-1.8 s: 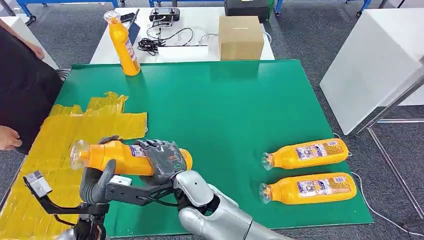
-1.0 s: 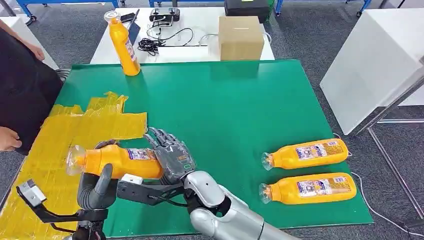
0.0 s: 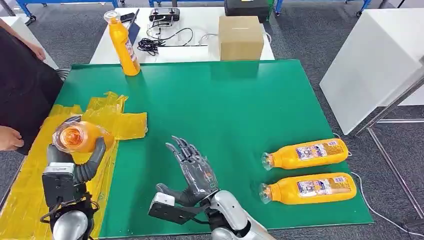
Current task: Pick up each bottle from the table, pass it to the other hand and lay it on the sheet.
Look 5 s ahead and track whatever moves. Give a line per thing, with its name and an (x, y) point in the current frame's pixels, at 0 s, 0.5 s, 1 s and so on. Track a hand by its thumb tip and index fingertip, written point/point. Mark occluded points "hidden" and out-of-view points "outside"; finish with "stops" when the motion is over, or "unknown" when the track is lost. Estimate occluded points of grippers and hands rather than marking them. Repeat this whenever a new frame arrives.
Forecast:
orange juice bottle: (85, 137) (85, 148) (85, 157) (87, 160) (92, 168) (94, 168) (73, 111) (57, 58) (78, 54) (99, 50) (99, 50)
left robot hand: (101, 139)/(79, 117) (109, 152)/(94, 128) (115, 163)/(107, 137) (117, 168)/(113, 141) (126, 187)/(124, 149) (127, 189)/(127, 151) (80, 193)/(96, 145) (36, 197)/(67, 140) (37, 198)/(68, 141) (37, 200)/(70, 141) (40, 196)/(73, 138)
right robot hand: (159, 187)/(166, 144) (170, 185)/(177, 142) (178, 183)/(186, 141) (177, 183)/(184, 142) (174, 183)/(181, 142) (173, 185)/(180, 143) (219, 210)/(221, 165) (268, 233)/(266, 185) (298, 233)/(302, 187) (328, 232)/(339, 190) outside
human hand on the left: (20, 136)/(23, 143) (21, 137)/(24, 143) (22, 137)/(25, 144) (26, 136)/(29, 143) (38, 139)/(39, 149) (65, 155)/(63, 180) (58, 119)/(61, 134) (51, 84)/(58, 92) (50, 86)/(54, 96) (48, 88)/(51, 101) (80, 52)/(85, 60)
human hand on the right: (39, 52)/(44, 60) (39, 52)/(44, 60) (40, 52)/(45, 60) (41, 52)/(46, 60) (41, 52)/(46, 59) (40, 52)/(44, 58) (41, 46)/(47, 42) (48, 39)/(55, 27) (67, 30)/(76, 27) (86, 20)/(97, 27) (95, 19)/(105, 21)

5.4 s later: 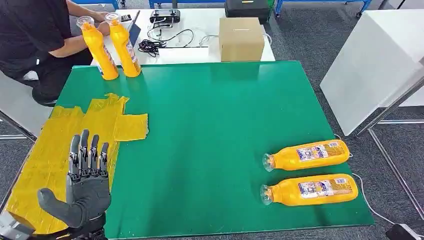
orange juice bottle: (310, 189) (310, 189) (310, 189) (310, 189) (310, 189) (309, 189) (308, 194) (304, 198) (298, 198) (286, 147) (262, 125)
black smartphone: (122, 19) (90, 26) (66, 20) (48, 10) (41, 8) (37, 8) (34, 9) (35, 10) (35, 11) (34, 16) (34, 18)
left robot hand: (42, 192)/(76, 136) (46, 189)/(79, 133) (48, 187)/(81, 132) (48, 184)/(80, 129) (51, 180)/(83, 127) (54, 177)/(87, 125) (60, 172)/(92, 123) (65, 170)/(96, 122) (66, 170)/(97, 124) (83, 173)/(93, 130) (112, 171)/(103, 127)
right robot hand: outside (371, 215)/(390, 175) (353, 208)/(368, 167) (334, 202)/(346, 165) (323, 202)/(333, 169) (317, 201)/(326, 169) (321, 206)/(328, 178) (322, 210)/(326, 184) (318, 212)/(319, 184) (288, 173)/(303, 139) (263, 155)/(279, 120)
human hand on the left: (106, 24)/(113, 27) (84, 26)/(92, 33) (57, 20)/(70, 27) (39, 13)/(52, 15) (33, 11)/(45, 11) (29, 11)/(41, 12) (28, 12)/(39, 13) (27, 13)/(39, 14) (26, 14)/(38, 17) (30, 16)/(41, 20) (32, 16)/(42, 22)
human hand on the right: (101, 18)/(111, 16) (80, 22)/(90, 23) (60, 30)/(67, 37) (50, 34)/(55, 44) stops

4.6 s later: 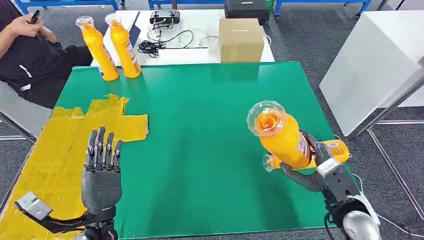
orange juice bottle: (284, 137) (257, 122) (223, 115) (177, 120) (147, 119) (146, 116) (134, 137) (127, 155) (127, 159) (124, 159) (97, 153)
black smartphone: (34, 17) (34, 18) (36, 18) (38, 18) (40, 18) (39, 18) (37, 19) (37, 19) (39, 20) (41, 18) (42, 13)
left robot hand: (87, 174)/(93, 131) (118, 170)/(106, 126) (140, 166)/(115, 123) (146, 162)/(117, 125) (152, 155)/(117, 123) (155, 149)/(117, 119) (151, 150)/(115, 115) (148, 157)/(117, 118) (147, 160)/(123, 132) (142, 157)/(122, 134) (122, 150)/(97, 129)
right robot hand: (282, 166)/(299, 131) (259, 153)/(274, 118) (232, 146)/(244, 111) (202, 147)/(207, 112) (179, 145)/(181, 112) (174, 142)/(176, 111) (165, 161)/(166, 127) (161, 176)/(160, 140) (161, 179)/(159, 144) (159, 185)/(155, 145) (174, 190)/(179, 146)

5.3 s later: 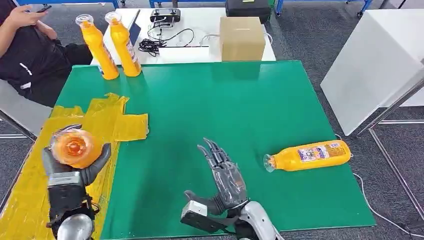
orange juice bottle: (78, 149) (78, 172) (94, 179) (103, 175) (106, 178) (106, 178) (103, 174) (79, 143) (74, 58) stops
black smartphone: (42, 10) (42, 10) (48, 13) (69, 16) (99, 20) (109, 40) (109, 40) (109, 40) (109, 40) (109, 40) (87, 15)
left robot hand: (108, 145)/(79, 126) (110, 179)/(98, 151) (118, 191)/(111, 154) (121, 185)/(105, 150) (71, 172)/(51, 135) (23, 180)/(20, 134) (35, 177)/(33, 123) (40, 178)/(38, 119) (40, 176)/(39, 117) (38, 174)/(38, 117) (36, 172)/(40, 115)
right robot hand: (186, 193)/(198, 146) (229, 184)/(237, 136) (243, 181)/(250, 134) (249, 183)/(260, 137) (277, 196)/(296, 151) (340, 208)/(355, 162) (365, 191)/(383, 152) (338, 178)/(347, 143) (326, 170)/(333, 142) (323, 168)/(330, 143) (319, 165)/(328, 138)
human hand on the left: (32, 8)/(47, 13) (33, 8)/(48, 14) (39, 11)/(53, 17) (64, 19)/(77, 23) (94, 19)/(105, 24) (100, 57)/(110, 58) (73, 168)/(92, 152) (66, 143)/(78, 132) (77, 74)/(87, 84) (106, 35)/(115, 40) (81, 20)/(93, 23)
human hand on the right: (52, 32)/(56, 38) (52, 32)/(57, 38) (53, 32)/(57, 40) (54, 34)/(58, 42) outside (61, 39)/(66, 45) (57, 39)/(63, 46) (59, 39)/(65, 46) outside outside (44, 26)/(52, 33)

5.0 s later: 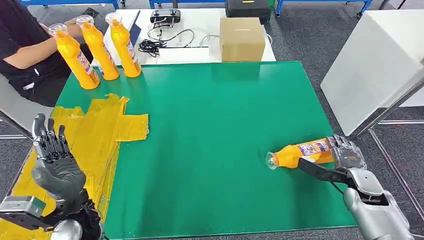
orange juice bottle: (309, 153) (307, 149) (305, 147) (304, 147) (303, 149) (303, 151) (302, 153) (293, 154) (258, 152) (251, 145) (237, 129)
black smartphone: (87, 15) (69, 15) (64, 17) (65, 20) (64, 19) (63, 20) (62, 20) (61, 22) (57, 24) stops
left robot hand: (36, 172)/(40, 115) (33, 170)/(39, 114) (30, 170)/(37, 113) (29, 170)/(36, 112) (30, 169)/(38, 111) (30, 167)/(37, 112) (29, 165)/(37, 110) (35, 164)/(46, 112) (61, 161)/(82, 123) (75, 163)/(93, 130) (108, 163)/(109, 136)
right robot hand: (319, 165)/(328, 138) (318, 160)/(326, 135) (317, 159)/(324, 135) (317, 160)/(323, 136) (316, 162)/(322, 138) (316, 163)/(320, 139) (317, 166)/(321, 143) (309, 169)/(312, 148) (276, 178)/(277, 152) (261, 179)/(269, 152) (238, 164)/(257, 142)
human hand on the left: (81, 20)/(93, 23) (63, 20)/(71, 22) (56, 21)/(66, 23) (53, 22)/(67, 26) (51, 21)/(65, 25) (49, 19)/(64, 25) (52, 21)/(64, 26) (55, 23)/(66, 26) (53, 21)/(61, 28) stops
human hand on the right: (44, 26)/(52, 33) (44, 29)/(56, 38) (52, 37)/(58, 45) (53, 38)/(59, 47) (53, 38)/(60, 48) (53, 38)/(60, 48) (54, 40)/(60, 49) (54, 40)/(60, 49) (51, 40)/(57, 48) (49, 38)/(55, 45) (48, 37)/(54, 44)

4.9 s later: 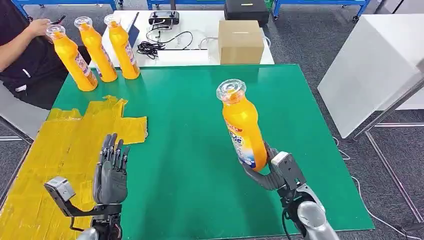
orange juice bottle: (243, 127) (212, 134) (180, 141) (148, 147) (139, 154) (130, 160) (123, 165) (122, 165) (96, 165) (88, 167) (91, 171)
black smartphone: (58, 21) (57, 21) (57, 21) (57, 21) (58, 21) (59, 21) (59, 20) (56, 17) (60, 21) (76, 20) (101, 15)
left robot hand: (106, 164)/(109, 136) (115, 162)/(110, 137) (124, 161)/(112, 137) (133, 160)/(114, 138) (128, 161)/(112, 135) (122, 162)/(110, 133) (119, 162)/(109, 134) (117, 162)/(107, 142) (109, 162)/(91, 143) (110, 170)/(95, 147) (115, 183)/(111, 153)
right robot hand: (242, 164)/(263, 142) (221, 167)/(235, 141) (199, 169)/(207, 140) (178, 172)/(179, 139) (171, 177)/(170, 143) (164, 182)/(162, 148) (160, 185)/(156, 151) (160, 185)/(155, 151) (180, 193)/(191, 147) (198, 194)/(210, 143) (213, 192)/(220, 139)
human hand on the left: (50, 21)/(60, 27) (51, 20)/(60, 26) (51, 19)/(60, 26) (51, 19)/(60, 26) (51, 19)/(60, 26) (51, 20)/(61, 27) (51, 20)/(61, 26) (50, 18)/(60, 23) (52, 21)/(63, 26) (70, 20)/(80, 26) (98, 16)/(105, 22)
human hand on the right: (48, 37)/(54, 44) (48, 37)/(54, 44) (48, 37)/(54, 44) (48, 37)/(54, 44) (48, 37)/(54, 44) (48, 37)/(54, 44) (48, 37)/(54, 44) (48, 36)/(54, 44) (48, 36)/(54, 44) (46, 33)/(52, 40) (41, 26)/(49, 33)

